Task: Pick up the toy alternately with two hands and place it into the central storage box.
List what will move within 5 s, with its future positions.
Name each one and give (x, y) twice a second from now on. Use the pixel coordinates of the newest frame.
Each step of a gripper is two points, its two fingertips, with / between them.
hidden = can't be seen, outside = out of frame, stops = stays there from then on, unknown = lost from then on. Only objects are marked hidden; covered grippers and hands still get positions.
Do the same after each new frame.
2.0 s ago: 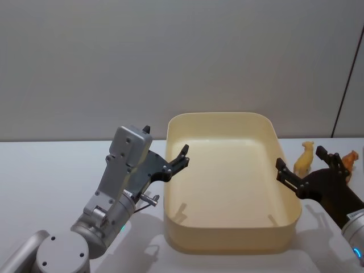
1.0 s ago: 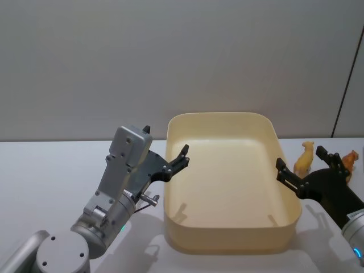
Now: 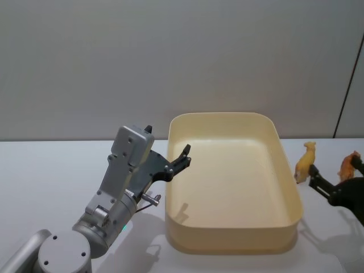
orange striped toy tiger: (346, 169) (346, 169) (346, 169) (345, 169) (340, 164) (333, 159) (326, 153) (319, 147) (307, 147) (273, 168) (239, 190)
robot's right gripper: (308, 165)/(348, 156) (342, 167)/outside (346, 168)/outside (324, 166)/(360, 162) (320, 164)/(347, 161) (325, 163)/(336, 162) (329, 163)/(339, 161) (326, 162)/(335, 159) (301, 146)/(309, 142) (251, 142)/(260, 137) (233, 143)/(254, 130)

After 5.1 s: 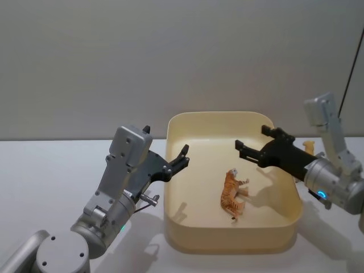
yellow toy lioness: (304, 162) (304, 162) (304, 162) (304, 162) (304, 162) (304, 162) (304, 161) (303, 158) (302, 156) (305, 143) (311, 124)
robot's right gripper: (235, 142)/(259, 128) (272, 131)/(302, 117) (302, 139)/(335, 128) (310, 147)/(344, 137) (298, 152)/(331, 143) (294, 151)/(327, 144) (289, 155)/(321, 148) (287, 158)/(313, 153) (293, 158)/(306, 156) (299, 151)/(312, 148) (311, 121)/(325, 118)

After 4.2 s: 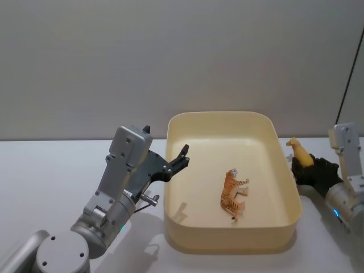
yellow toy lioness: (302, 155) (307, 136) (313, 116) (275, 138) (227, 170) stops
robot's left gripper: (146, 129)/(183, 147) (146, 129)/(183, 147) (146, 129)/(183, 147) (146, 129)/(183, 147) (146, 129)/(183, 147) (146, 129)/(183, 147) (146, 129)/(183, 147) (146, 129)/(183, 147) (144, 137)/(180, 154) (121, 150)/(158, 163) (109, 158)/(144, 168)
robot's right gripper: (294, 158)/(306, 156) (304, 140)/(317, 137) (311, 112)/(324, 109) (276, 114)/(288, 110) (235, 121)/(253, 113) (236, 119)/(264, 107) (257, 109)/(287, 99) (264, 106)/(295, 96) (266, 105)/(297, 95) stops

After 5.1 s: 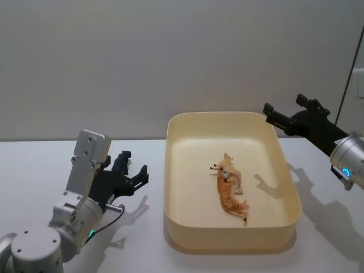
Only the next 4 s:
black toy panther: (120, 167) (120, 167) (120, 167) (118, 166) (121, 160) (137, 144) (171, 133) (200, 132) (201, 184)
robot's left gripper: (108, 159)/(142, 169) (102, 162)/(136, 169) (100, 164)/(132, 169) (105, 166)/(125, 169) (112, 165)/(121, 166) (128, 149)/(137, 151) (160, 137)/(170, 141) (191, 121)/(202, 128) (195, 110)/(221, 129)

